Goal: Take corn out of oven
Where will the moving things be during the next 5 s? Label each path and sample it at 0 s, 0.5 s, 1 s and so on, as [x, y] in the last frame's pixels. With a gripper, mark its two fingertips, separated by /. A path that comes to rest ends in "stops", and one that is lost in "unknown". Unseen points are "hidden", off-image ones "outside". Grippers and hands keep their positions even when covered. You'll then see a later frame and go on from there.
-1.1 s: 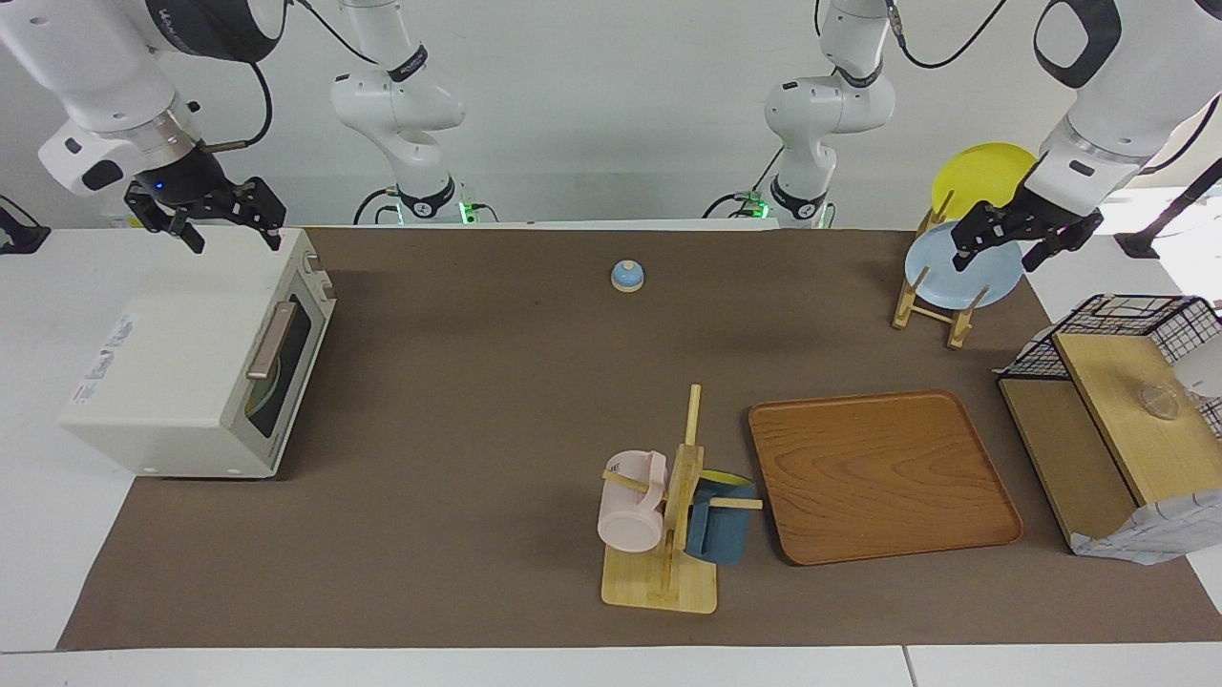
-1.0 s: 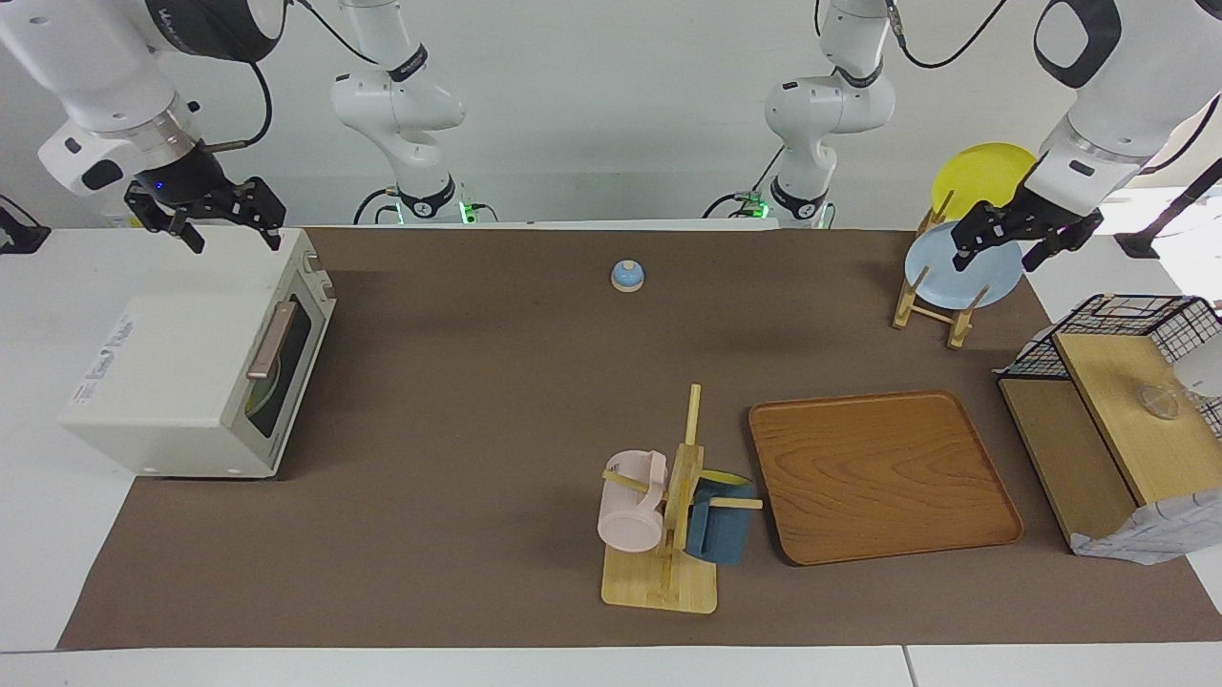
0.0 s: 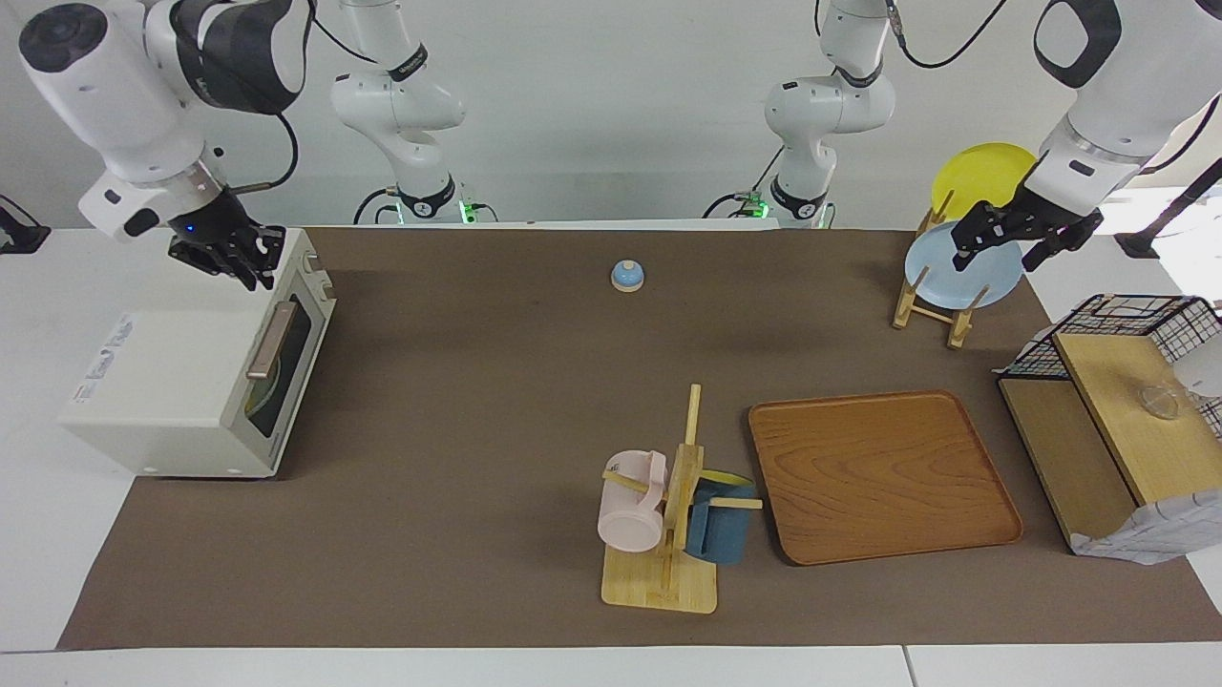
toaster oven door: [279, 366] [279, 366] [285, 368] [328, 381] [344, 392] stops
light green plate: [254, 384] [254, 384] [254, 384] [257, 384] [269, 385] [276, 388] [282, 389] [283, 390] [300, 389] [421, 378] [598, 371]
yellow corn cob: hidden hidden hidden [261, 372] [277, 373] [285, 377] [287, 379] [288, 381] [304, 381] [415, 370] [601, 362]
robot's right gripper: [250, 283]/[269, 281] [267, 323]/[268, 323] [287, 336]/[287, 336] [373, 385]/[373, 385] [395, 412]/[396, 412] [368, 394]/[398, 394] [334, 374]/[363, 376] [323, 379]/[349, 380] [335, 381]/[337, 381] [492, 361]/[493, 361] [658, 377]/[659, 377]

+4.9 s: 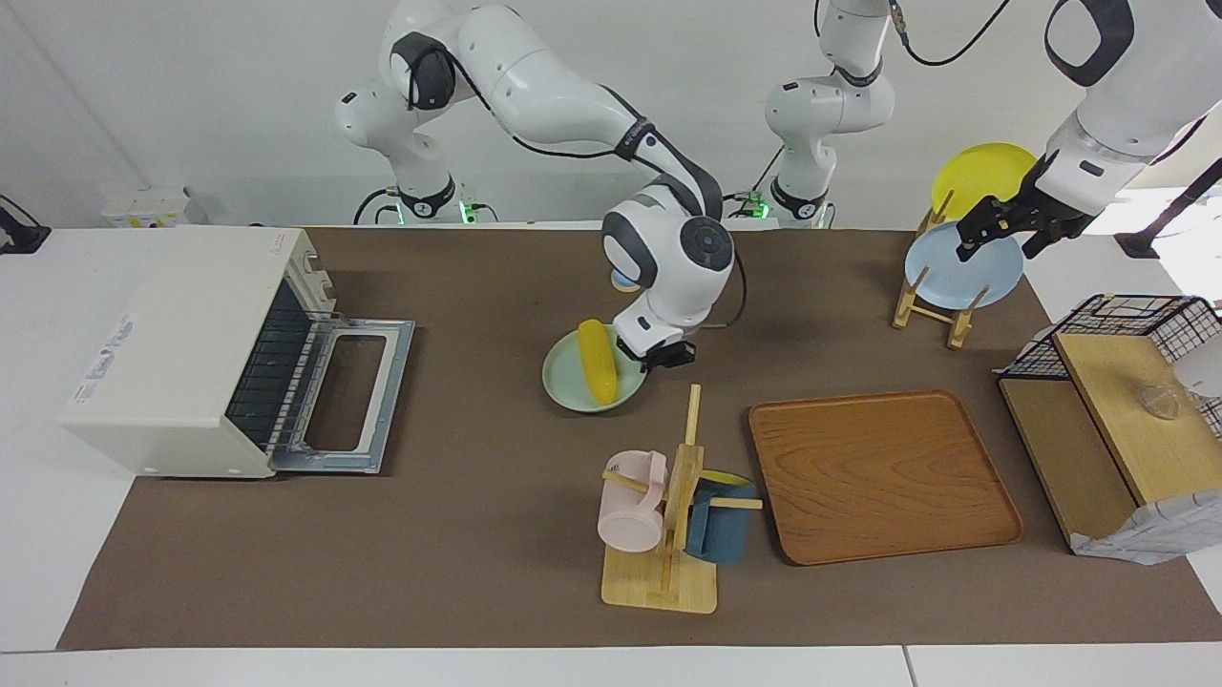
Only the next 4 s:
toaster oven door: [346, 395] [346, 395] [346, 395] [346, 395] [345, 394] [337, 386] [298, 369] [280, 366] [279, 366]
light green plate: [594, 370] [615, 372] stops
yellow corn cob: [598, 361] [614, 367] [617, 369] [619, 370] [644, 378] [812, 427] [865, 452] stops
robot's left gripper: [964, 255]/[1027, 250] [864, 322]/[919, 313] [682, 359]/[730, 350] [608, 364]/[654, 354] [609, 377]/[636, 371] [815, 439]/[845, 432] [855, 444]/[906, 437] [963, 276]/[1027, 266] [960, 269]/[1024, 262]
robot's right gripper: [642, 371]/[644, 371] [654, 366]/[681, 373] [477, 396]/[480, 397] [423, 409]/[423, 409] [407, 406]/[407, 406] [394, 398]/[395, 398] [311, 355]/[314, 355] [277, 319]/[309, 315] [220, 242]/[292, 236]

